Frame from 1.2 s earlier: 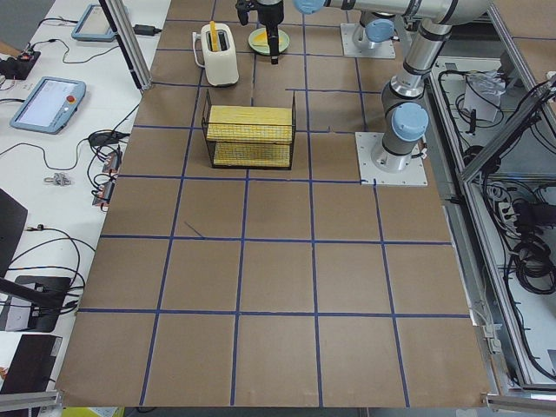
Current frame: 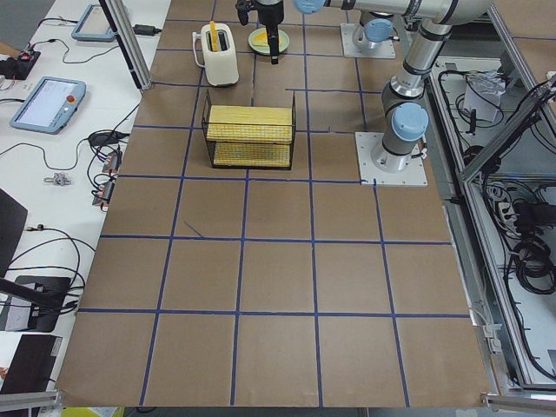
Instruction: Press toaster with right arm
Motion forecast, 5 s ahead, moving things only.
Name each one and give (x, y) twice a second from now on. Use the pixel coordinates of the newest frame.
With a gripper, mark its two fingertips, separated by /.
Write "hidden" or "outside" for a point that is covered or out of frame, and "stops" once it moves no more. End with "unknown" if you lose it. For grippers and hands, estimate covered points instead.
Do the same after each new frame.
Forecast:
left gripper: outside outside (213, 16)/(213, 15) (213, 20)/(213, 19) (213, 27)/(213, 26) (213, 32)/(213, 31) (214, 36)/(214, 35) (214, 38)/(214, 37) (213, 39)/(213, 38) outside outside

